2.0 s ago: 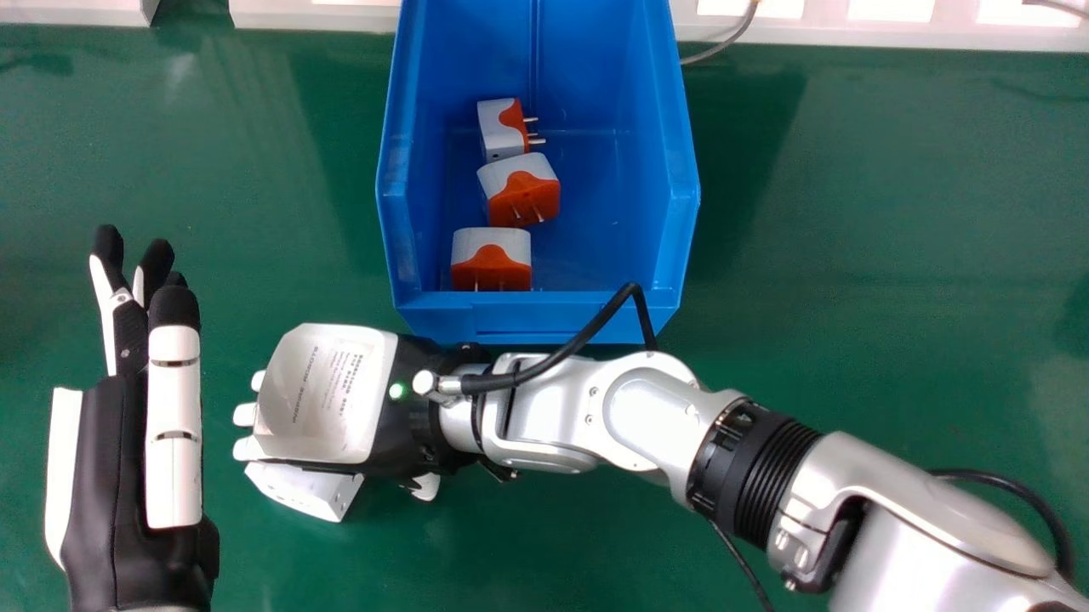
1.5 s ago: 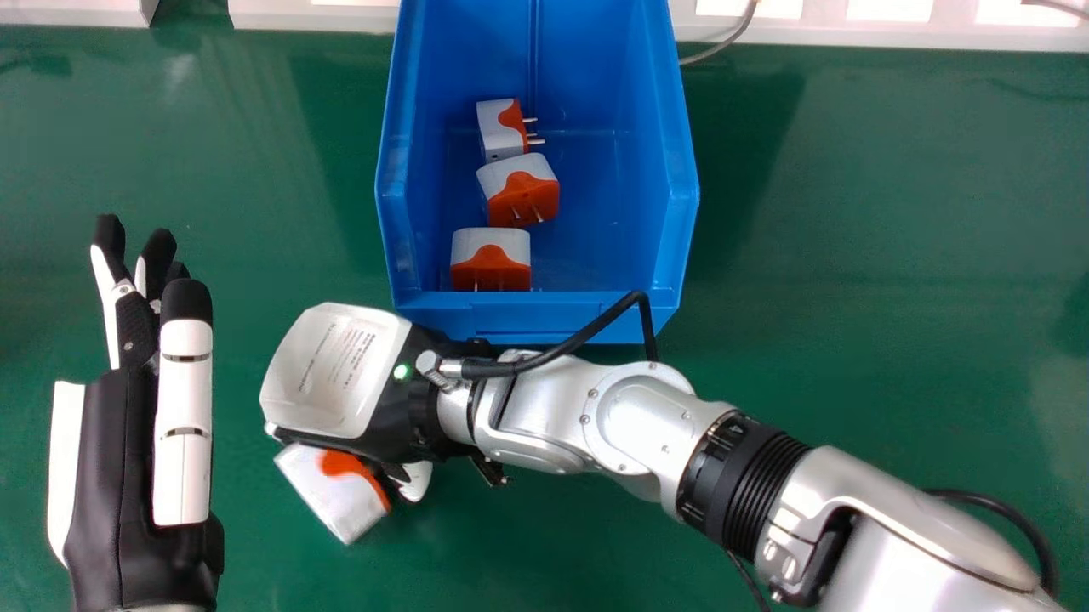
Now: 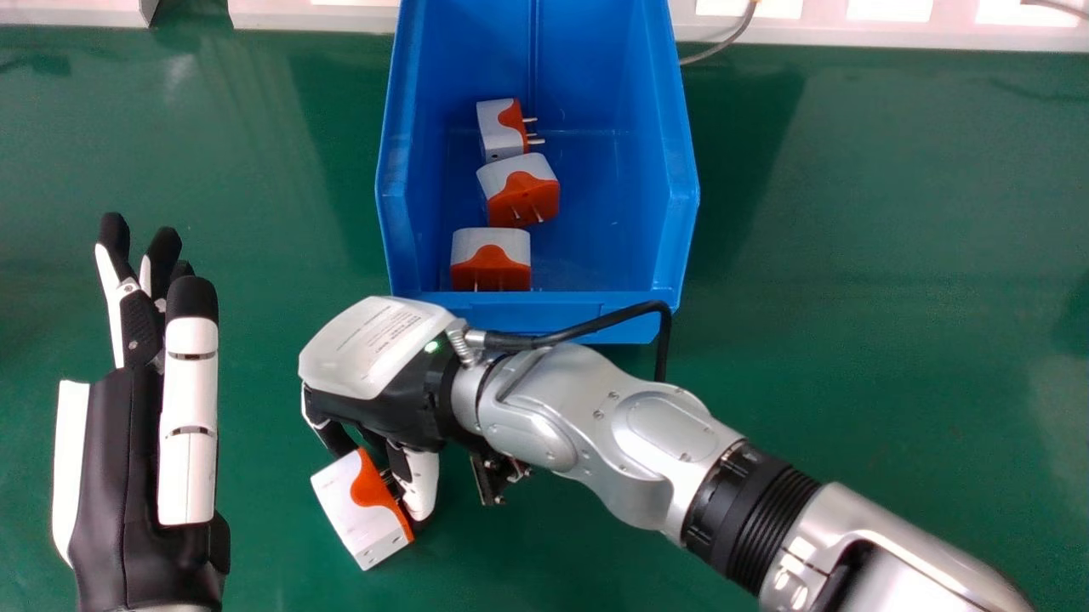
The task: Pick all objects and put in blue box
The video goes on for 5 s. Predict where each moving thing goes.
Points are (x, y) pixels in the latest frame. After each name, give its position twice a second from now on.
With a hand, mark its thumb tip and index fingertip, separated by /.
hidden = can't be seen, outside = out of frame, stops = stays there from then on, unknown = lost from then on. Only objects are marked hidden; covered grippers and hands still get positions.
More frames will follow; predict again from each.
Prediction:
white and orange plug adapter: (362, 507) (361, 506) (359, 505) (359, 505) (359, 505) (359, 505) (359, 505) (362, 508) (365, 508) (371, 507) (433, 407)
left robot hand: (192, 286)/(114, 223) (191, 281)/(110, 217) (191, 277)/(106, 211) (195, 275)/(110, 208) (200, 272)/(115, 204) (205, 269)/(123, 201) (202, 270)/(123, 205) (198, 269)/(118, 204) (204, 265)/(123, 201) (194, 261)/(116, 199) (181, 262)/(109, 205)
right robot hand: (413, 512)/(339, 449) (427, 518)/(336, 448) (441, 524)/(334, 447) (426, 550)/(307, 448) (412, 576)/(281, 450) (403, 587)/(262, 449) (419, 575)/(298, 467) (418, 572)/(307, 497) (418, 578)/(312, 500) (417, 586)/(314, 498) (457, 494)/(373, 384)

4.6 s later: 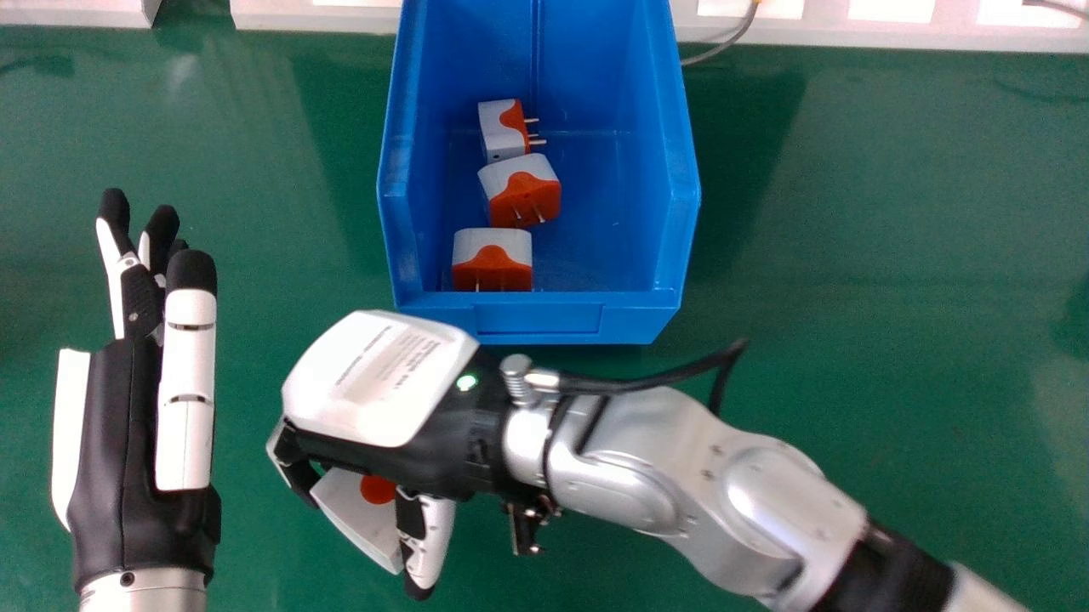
white and orange plug adapter: (373, 507) (448, 382) (522, 258) (524, 226) (526, 194) (538, 190) (565, 229) (573, 238) (567, 247) stops
left robot hand: (191, 260)/(114, 199) (179, 263)/(107, 207) (167, 265)/(100, 214) (175, 265)/(108, 212) (184, 265)/(115, 209) (189, 265)/(120, 206) (190, 264)/(121, 203) (182, 270)/(115, 215) (150, 287)/(89, 238) (124, 323)/(61, 277) (116, 332)/(49, 287)
right robot hand: (417, 588)/(315, 498) (467, 471)/(388, 355) (517, 354)/(461, 212) (519, 312)/(474, 182) (520, 270)/(486, 151) (501, 233)/(482, 99) (452, 205)/(455, 17) (476, 207)/(460, 0) (519, 408)/(548, 160) (643, 535)/(691, 299) (769, 403)/(854, 229)

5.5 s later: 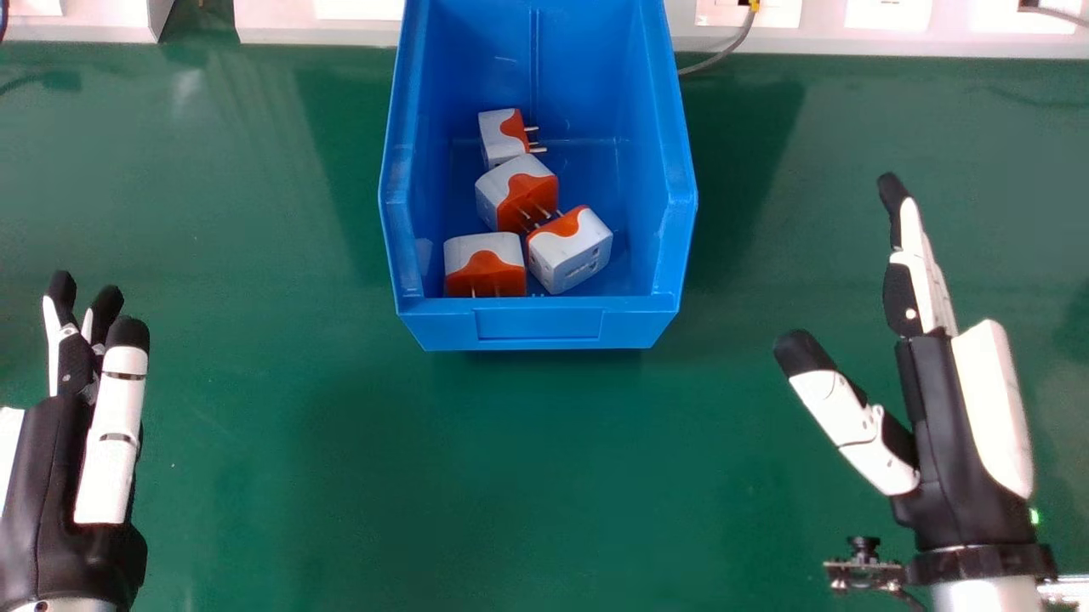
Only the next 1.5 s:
left robot hand: (128, 326)/(61, 280) (160, 330)/(96, 280) (182, 332)/(121, 278) (184, 335)/(124, 280)
right robot hand: (791, 348)/(888, 184) (801, 345)/(886, 194) (802, 348)/(874, 206) (798, 347)/(866, 209)

